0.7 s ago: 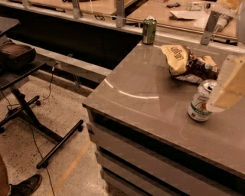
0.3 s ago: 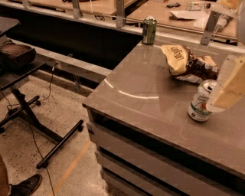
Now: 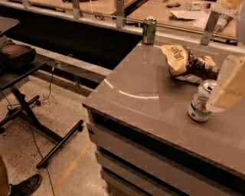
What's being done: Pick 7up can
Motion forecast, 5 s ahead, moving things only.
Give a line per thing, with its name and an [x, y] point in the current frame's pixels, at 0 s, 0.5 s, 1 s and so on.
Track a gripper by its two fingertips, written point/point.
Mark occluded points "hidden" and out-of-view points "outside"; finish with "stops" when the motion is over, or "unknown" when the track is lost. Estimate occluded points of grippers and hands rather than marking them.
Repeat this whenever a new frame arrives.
white 7up can: [203, 101] [203, 101] [203, 101] [203, 101] [203, 101] [203, 101] [203, 101] [203, 100] [203, 100] [203, 99] [203, 96]
robot gripper: [210, 108]/[214, 8] [207, 107]/[211, 14] [207, 108]/[210, 27] [208, 111]/[210, 44] [213, 114]/[215, 53] [213, 112]/[210, 56] [210, 109]/[206, 64] [208, 102]/[205, 74] [207, 100]/[204, 78] [207, 98]/[205, 77] [207, 95]/[205, 73]

